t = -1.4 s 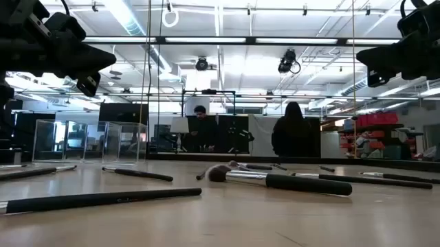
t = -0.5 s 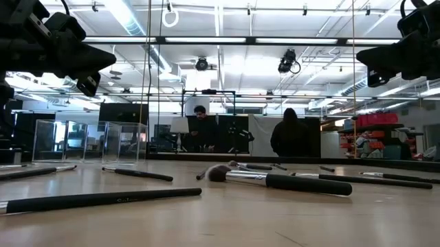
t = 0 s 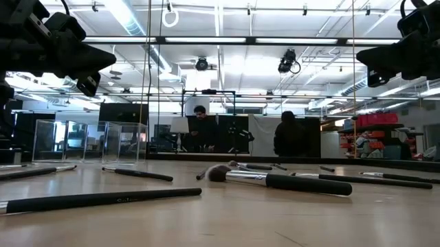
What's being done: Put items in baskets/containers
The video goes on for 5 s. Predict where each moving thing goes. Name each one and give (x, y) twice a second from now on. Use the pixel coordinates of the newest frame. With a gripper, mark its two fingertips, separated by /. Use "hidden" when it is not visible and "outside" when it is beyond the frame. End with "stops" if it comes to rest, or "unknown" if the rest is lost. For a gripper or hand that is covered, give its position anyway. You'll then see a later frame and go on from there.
robot's right gripper: (361, 56)/(359, 57) (361, 56)/(359, 57) (361, 56)/(359, 57) (361, 56)/(359, 57) (360, 51)/(358, 52) outside (336, 17)/(335, 19) (276, 45)/(272, 59) (271, 101)/(268, 113) (269, 183)/(269, 178) (286, 214)/(286, 210)

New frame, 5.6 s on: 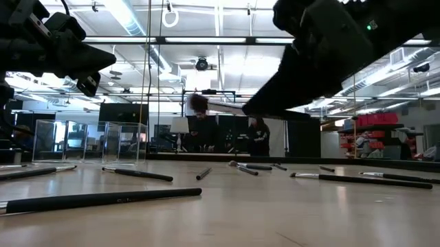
large thick powder brush: (249, 110) (183, 40) (182, 33) (182, 27) (181, 20) (176, 36) (133, 69) (100, 99) (95, 114) (98, 126) (101, 137)
robot's left gripper: (114, 62)/(113, 60) (118, 54)/(117, 52) (137, 57)/(123, 43) (164, 36)/(153, 19) (188, 10)/outside (181, 11)/(179, 8) (136, 60)/(136, 58) (109, 92)/(109, 91) (106, 117)/(106, 116) (109, 125)/(111, 125) (131, 96)/(133, 94)
robot's right gripper: (243, 109)/(243, 109) (180, 41)/(181, 42) (181, 30)/(182, 33) (182, 24)/(183, 26) (180, 18)/(181, 21) (177, 35)/(179, 42) (179, 54)/(185, 63) (179, 54)/(185, 62) (179, 53)/(185, 61) (180, 55)/(185, 63) (184, 70)/(189, 78)

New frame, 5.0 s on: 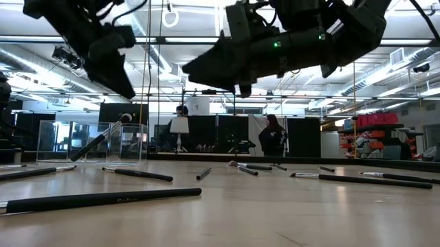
slim angled makeup brush: (361, 180) (361, 180) (360, 180) (347, 174) (297, 106) (240, 22) (203, 24) (170, 42) (132, 68) (89, 100) (65, 122)
robot's left gripper: (131, 96)/(133, 94) (152, 72)/(149, 66) (152, 70)/(149, 64) (152, 67)/(149, 61) (171, 70)/(167, 66) (199, 40)/(189, 25) outside (199, 18)/(198, 16) (115, 65)/(116, 64) (82, 101)/(83, 101) (75, 117)/(77, 118)
robot's right gripper: (184, 70)/(189, 78) (293, 114)/(291, 119) (367, 189)/(364, 185) (361, 193)/(361, 193) (290, 110)/(290, 110) (243, 20)/(243, 21) (218, 20)/(218, 20) (218, 44)/(220, 48) (216, 67)/(220, 74) stops

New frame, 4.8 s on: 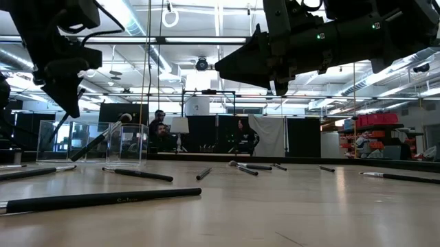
slim angled makeup brush: (64, 119) (67, 127) (69, 134) stops
slim flat-tipped makeup brush: (404, 178) (404, 178) (404, 178) (391, 170) (371, 156) (350, 143) (304, 107) (242, 56) (196, 46) (160, 64) (141, 87)
robot's left gripper: (74, 116)/(75, 116) (78, 112)/(81, 113) (137, 65)/(138, 60) (157, 60)/(154, 53) (159, 65)/(156, 58) (159, 60)/(152, 52) (184, 56)/(177, 48) (215, 17)/(206, 3) (215, 14)/(210, 7) (181, 55)/(180, 54) (140, 94)/(140, 94)
robot's right gripper: (215, 68)/(220, 74) (216, 71)/(220, 78) (292, 105)/(297, 110) (424, 165)/(423, 164) (417, 192)/(416, 190) (391, 180)/(391, 180) (281, 45)/(281, 45) (216, 31)/(216, 31) (214, 27)/(214, 27) (219, 60)/(222, 64) (216, 66)/(221, 71)

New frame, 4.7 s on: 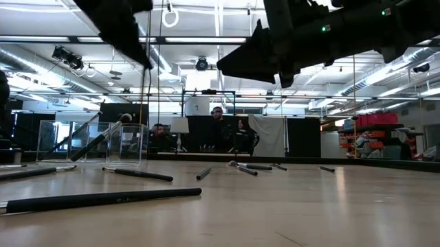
slim flat-tipped makeup brush: (145, 71) (138, 97) (132, 122) (129, 132) stops
thin black eye brush: (327, 169) (327, 169) (327, 169) (327, 169) (327, 169) (326, 168) (325, 168) (293, 103) (250, 29) (226, 13) (221, 15)
robot's left gripper: (150, 69)/(150, 69) (136, 105)/(136, 105) (132, 121)/(132, 121) (137, 99)/(139, 97) (165, 75)/(164, 70) (162, 75)/(159, 69) (163, 75)/(160, 68) (166, 72)/(162, 66) (207, 32)/(201, 22) outside outside
robot's right gripper: (217, 67)/(222, 72) (216, 65)/(220, 71) (216, 66)/(220, 71) (238, 84)/(242, 89) (310, 145)/(326, 143) (317, 170)/(332, 170) (327, 177)/(329, 177) (302, 145)/(302, 145) (246, 21)/(246, 21) (222, 9)/(222, 9) (222, 7)/(222, 8)

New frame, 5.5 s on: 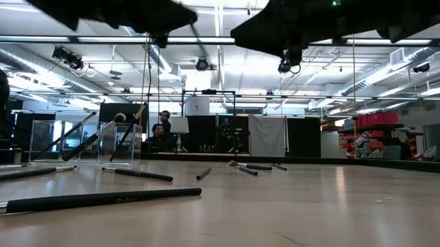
thin black eye brush: (193, 29) (102, 63) (74, 102) (68, 114) (63, 127) (59, 135) stops
medium fluffy blush brush: (250, 166) (250, 166) (250, 166) (250, 166) (250, 166) (250, 166) (250, 166) (248, 157) (235, 112) (223, 66) (212, 30)
robot's left gripper: (194, 18)/(194, 17) (114, 54)/(114, 54) (93, 89)/(93, 89) (83, 111)/(83, 111) (83, 110)/(85, 112) (113, 73)/(115, 73) (158, 58)/(160, 56) (176, 82)/(176, 78) (176, 85)/(176, 82) (176, 85)/(176, 82) (213, 56)/(208, 42)
robot's right gripper: (231, 35)/(235, 42) (230, 48)/(235, 56) (230, 49)/(235, 57) (230, 49)/(235, 57) (230, 49)/(235, 57) (236, 83)/(242, 88) (251, 139)/(262, 141) (250, 165)/(258, 164) (260, 177)/(261, 177) (241, 114)/(241, 115) (218, 23)/(218, 24)

